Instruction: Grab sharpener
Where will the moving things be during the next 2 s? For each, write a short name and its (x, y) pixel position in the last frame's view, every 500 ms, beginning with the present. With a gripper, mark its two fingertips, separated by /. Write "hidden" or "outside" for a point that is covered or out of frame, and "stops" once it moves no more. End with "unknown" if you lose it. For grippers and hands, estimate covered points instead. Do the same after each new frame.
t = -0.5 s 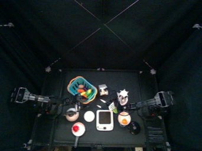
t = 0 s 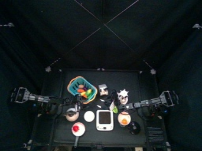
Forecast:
left gripper: (89, 106)/(89, 106) (89, 106)/(89, 106) (95, 101)/(95, 97) (103, 94)/(104, 87) (106, 93)/(107, 87)
right gripper: (104, 105)/(105, 101) (110, 104)/(111, 96) (111, 101)/(113, 92) (110, 98)/(112, 89) (109, 97)/(111, 89)

